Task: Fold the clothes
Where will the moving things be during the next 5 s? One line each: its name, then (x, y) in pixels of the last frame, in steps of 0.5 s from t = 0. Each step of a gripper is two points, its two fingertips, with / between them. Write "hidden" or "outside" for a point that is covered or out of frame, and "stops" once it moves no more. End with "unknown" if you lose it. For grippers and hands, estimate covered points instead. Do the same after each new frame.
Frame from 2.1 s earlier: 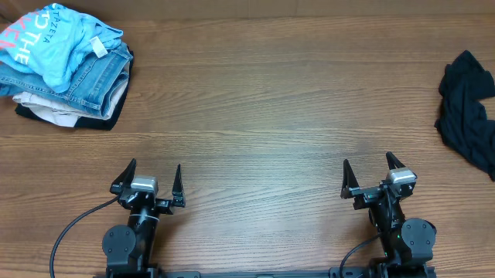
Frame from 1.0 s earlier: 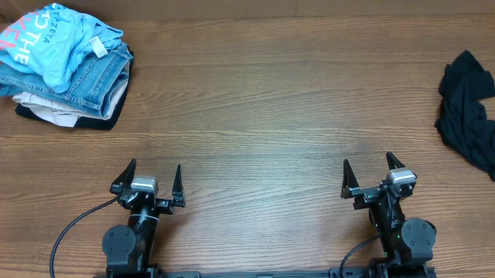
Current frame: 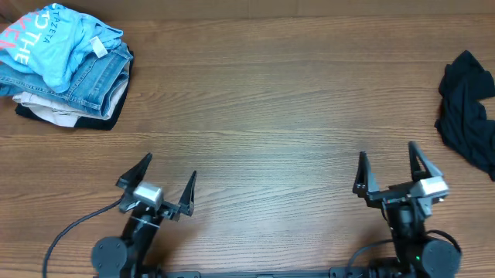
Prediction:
black T-shirt: (469, 114) (469, 114) (469, 114) (469, 114) (434, 105) (317, 84) (340, 110) (340, 110) (340, 97) (311, 88) (297, 97)
robot's left gripper: (151, 153)/(194, 170) (157, 99)/(194, 108) (187, 131)/(213, 130) (218, 114)/(242, 121) (220, 60)/(255, 81) (197, 49)/(240, 74) (199, 70)/(237, 96) (201, 73)/(239, 97) (202, 72)/(238, 96) (186, 64)/(230, 95) (199, 83)/(236, 114)
robot's right gripper: (363, 151)/(410, 141) (352, 68)/(395, 66) (360, 80)/(393, 91) (469, 102)/(486, 122) (449, 82)/(449, 82) (350, 39)/(351, 39) (347, 82)/(377, 89) (341, 138)/(359, 147) (354, 115)/(354, 115) (319, 32)/(319, 32) (326, 5)/(326, 5)

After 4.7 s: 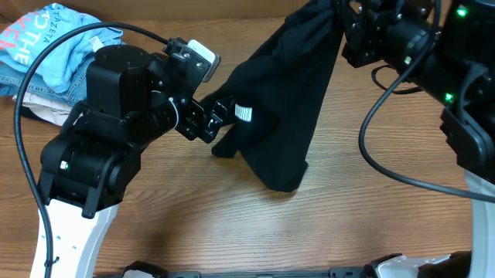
black T-shirt: (282, 99) (306, 95) (318, 88) (313, 76) (298, 88) (279, 106) (261, 123) (256, 121) (256, 114) stops
robot's left gripper: (188, 66)/(231, 97) (228, 103)/(251, 130) (270, 98)/(283, 122) (242, 76)/(242, 76) (122, 23)/(123, 23) (117, 80)/(118, 80) (175, 73)/(175, 73) (193, 57)/(193, 57) (171, 62)/(204, 65) (187, 70)/(221, 71) (187, 70)/(221, 70)
robot's right gripper: outside (331, 4)/(332, 4) (334, 6)/(334, 6) (364, 1)/(364, 1) (399, 12)/(400, 11) (441, 94)/(442, 93) (338, 47)/(338, 47) (311, 26)/(312, 26) (297, 48)/(327, 40) (315, 50)/(333, 49) (320, 43)/(330, 45)

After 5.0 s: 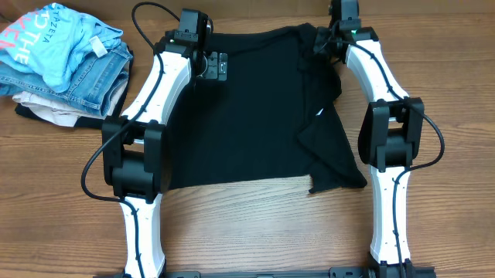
black T-shirt: (255, 111) (259, 108) (262, 105) (266, 101) (279, 98) (284, 98) (285, 98) (289, 99) stops
robot's left gripper: (187, 70)/(221, 70) (188, 69)/(221, 69) (183, 76)/(216, 78) (182, 77)/(216, 79) (182, 78)/(215, 79) (179, 88)/(213, 90) (173, 92)/(207, 93) (173, 91)/(207, 93) (131, 57)/(176, 56) (142, 128)/(188, 120) (168, 170)/(203, 159)
robot's right gripper: (320, 43)/(330, 45) outside (352, 49)/(384, 60) (344, 84)/(349, 85) (391, 52)/(420, 65) (343, 90)/(376, 100) (355, 124)/(373, 129) (393, 124)/(404, 132) (423, 92)/(447, 113) (416, 134)/(444, 157) (351, 154)/(371, 166)

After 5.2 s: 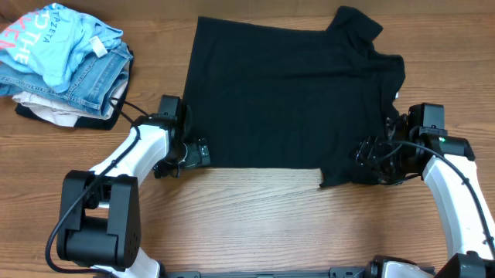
black T-shirt: (292, 100) (292, 102) (291, 103) (289, 102) (282, 96) (280, 93) stops
robot's left gripper: (172, 171)/(205, 161) (189, 168)/(189, 168) (174, 148)/(174, 148) (171, 151)/(172, 151) (149, 140)/(149, 140) (152, 120)/(152, 120) (161, 94)/(165, 93) (139, 103)/(174, 98) (140, 28)/(179, 27) (191, 44)/(222, 48) (185, 43)/(217, 48)
robot's right gripper: (349, 155)/(369, 168) (350, 165)/(371, 178) (353, 183)/(369, 195) (364, 188)/(364, 188) (382, 164)/(382, 164) (379, 124)/(379, 124) (372, 121)/(372, 121) (365, 103)/(392, 118) (369, 49)/(406, 56) (329, 63)/(361, 64) (316, 70)/(347, 70)

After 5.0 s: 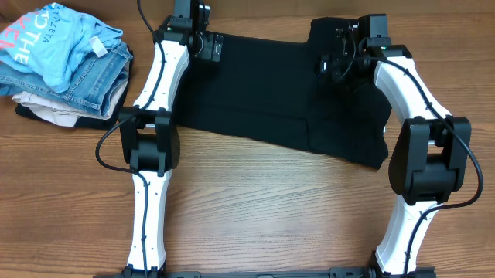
black T-shirt: (280, 91) (280, 91) (280, 91) (283, 93) (284, 94) (284, 96) (283, 100) (282, 112) (282, 119) (285, 121) (285, 121)
robot's left gripper: (185, 43)/(217, 48) (170, 38)/(201, 41) (182, 36)/(194, 37) (186, 51)/(186, 51) (197, 59)/(197, 59) (196, 60)/(196, 60) (185, 48)/(186, 48) (171, 72)/(171, 72) (177, 70)/(177, 70) (165, 103)/(198, 103) (129, 34)/(173, 34)
robot's right gripper: (316, 70)/(347, 70) (316, 72)/(347, 72) (316, 72)/(347, 73) (344, 29)/(373, 30) (352, 52)/(376, 54) (364, 62)/(364, 62) (383, 54)/(383, 54) (380, 84)/(380, 84) (381, 100)/(381, 100) (366, 119)/(389, 130) (395, 60)/(419, 70)

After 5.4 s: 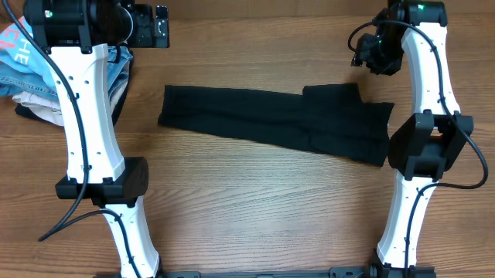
black T-shirt: (285, 121) (285, 121) (285, 121) (284, 122) (283, 122) (283, 122) (283, 122) (283, 122) (267, 122) (255, 122) (261, 120)
robot's left gripper: (122, 32)/(168, 31) (122, 32)/(168, 31) (122, 32)/(168, 31) (122, 32)/(168, 31) (122, 32)/(168, 32) (127, 42)/(171, 42) (162, 85)/(196, 88) (155, 106)/(187, 110) (182, 112)/(183, 112) (142, 107)/(143, 107) (219, 103)/(220, 103)
robot's right gripper: (353, 65)/(371, 71) (336, 87)/(353, 93) (349, 91)/(349, 91) (355, 89)/(355, 89) (347, 123)/(347, 123) (348, 112)/(361, 117) (366, 96)/(389, 106) (352, 94)/(375, 103) (351, 98)/(374, 107) (350, 94)/(375, 104) (341, 95)/(367, 103)

